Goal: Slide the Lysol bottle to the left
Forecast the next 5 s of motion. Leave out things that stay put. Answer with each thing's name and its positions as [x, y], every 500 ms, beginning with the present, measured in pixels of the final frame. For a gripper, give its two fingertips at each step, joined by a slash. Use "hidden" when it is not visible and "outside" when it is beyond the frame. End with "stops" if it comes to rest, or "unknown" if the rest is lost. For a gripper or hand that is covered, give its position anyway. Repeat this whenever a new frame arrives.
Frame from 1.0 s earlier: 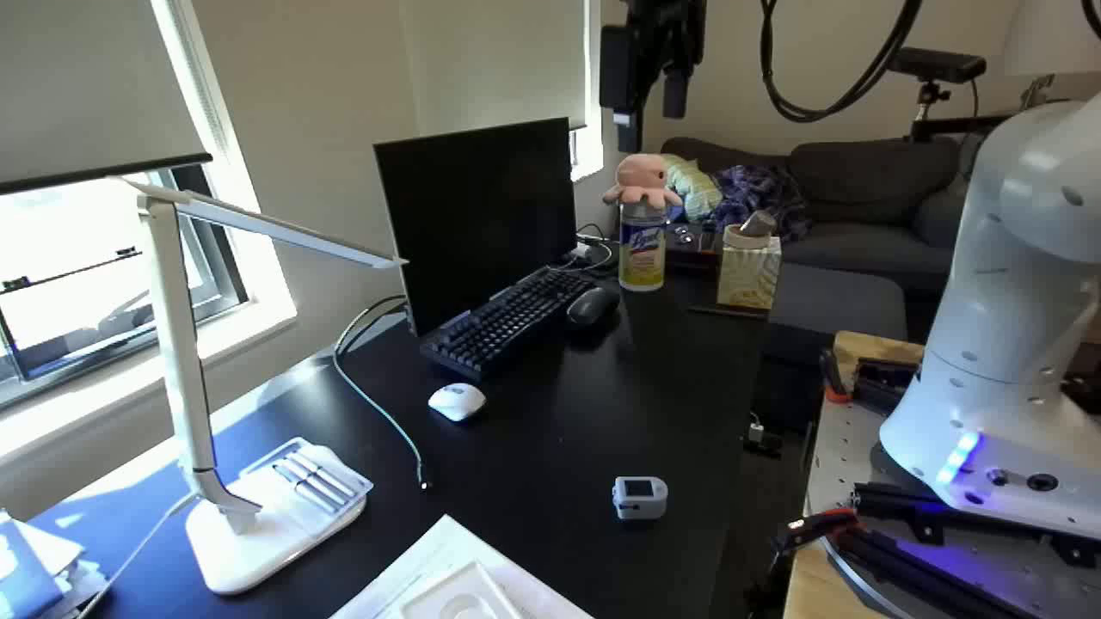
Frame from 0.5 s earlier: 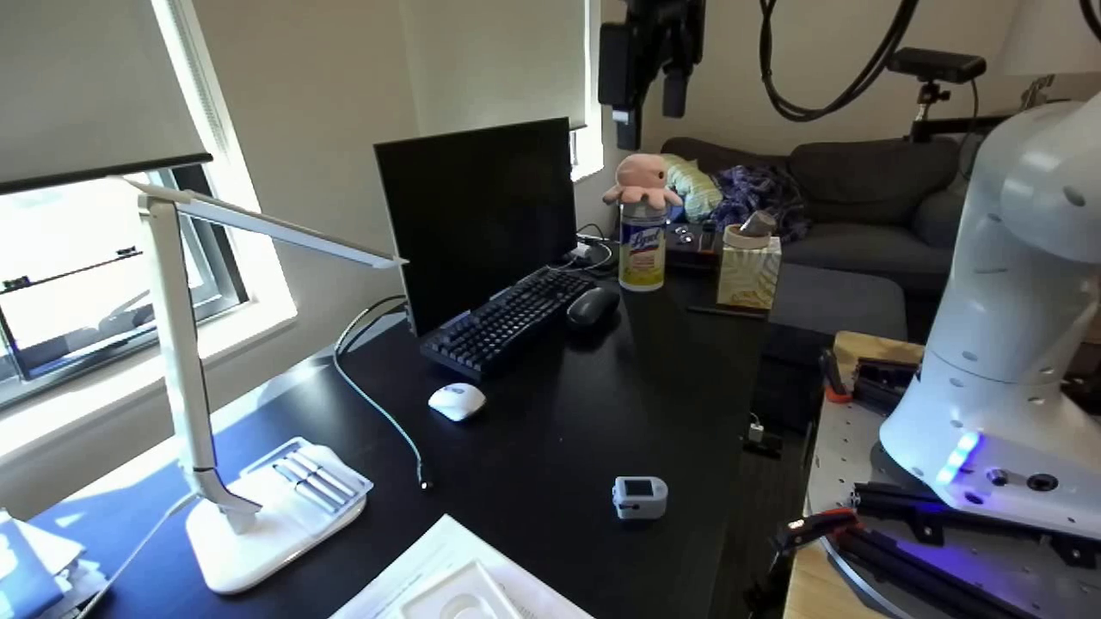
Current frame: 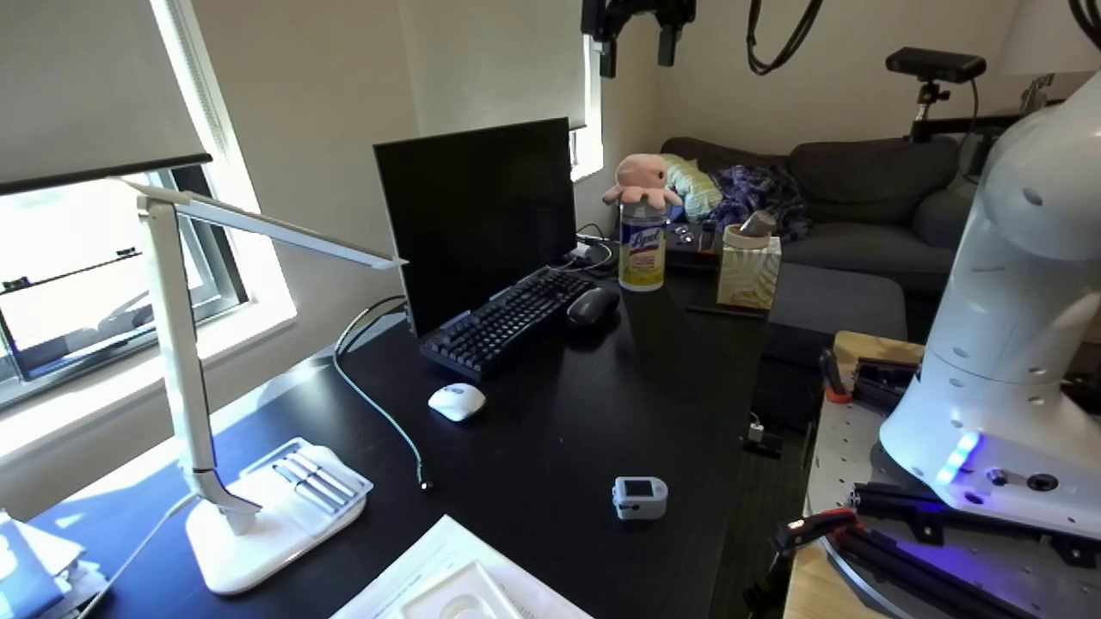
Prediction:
gripper: [664, 65]/[611, 76] [662, 63]/[610, 65] [663, 72]/[614, 73] [660, 76]/[612, 76] [658, 104]/[616, 103] [657, 130]/[619, 128] [672, 140]/[635, 138] [675, 168]/[640, 168] [681, 181]/[646, 182] [673, 197]/[637, 199] [673, 204]/[638, 208]

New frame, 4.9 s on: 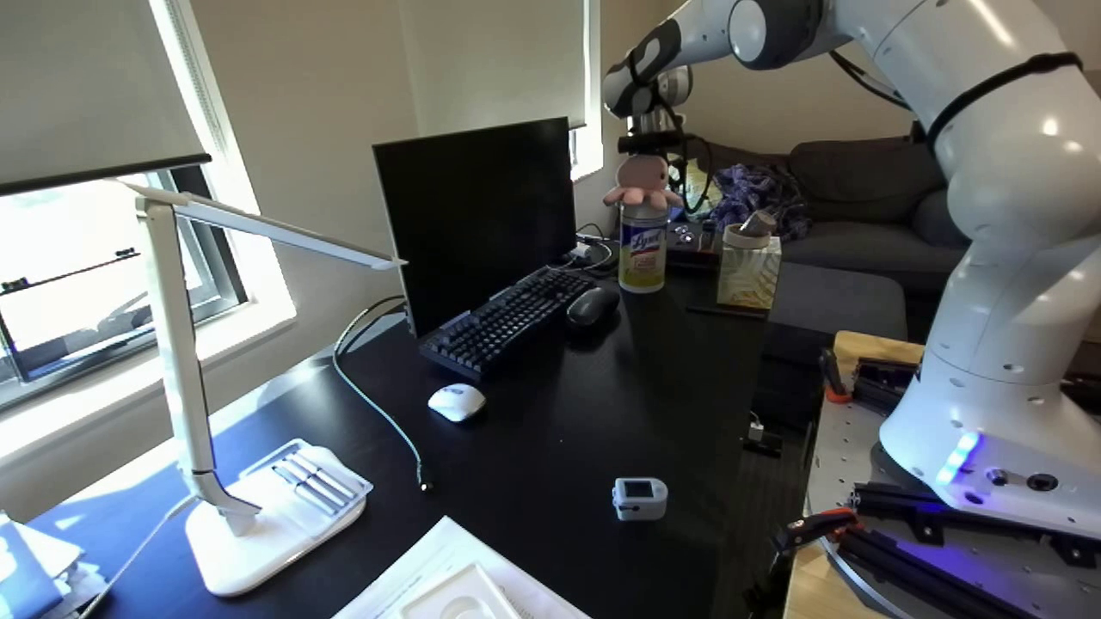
Lysol wipes bottle: [642, 246] [642, 250] [642, 254] [643, 260] [650, 268] [655, 276] [667, 283] [680, 287] [686, 291] stops
pink octopus plush: [643, 184] [643, 187] [643, 190] [645, 194] [651, 199] [656, 203] [669, 208] [682, 212] [689, 214] stops
gripper: [673, 203]/[638, 207] [665, 212]/[630, 217] [659, 221]/[623, 227] [671, 215]/[634, 223] [678, 219]/[641, 228] [678, 232]/[641, 243] [693, 233]/[654, 243] [710, 241]/[670, 252] [724, 247]/[681, 258] [725, 248]/[681, 257] [723, 239]/[678, 245]

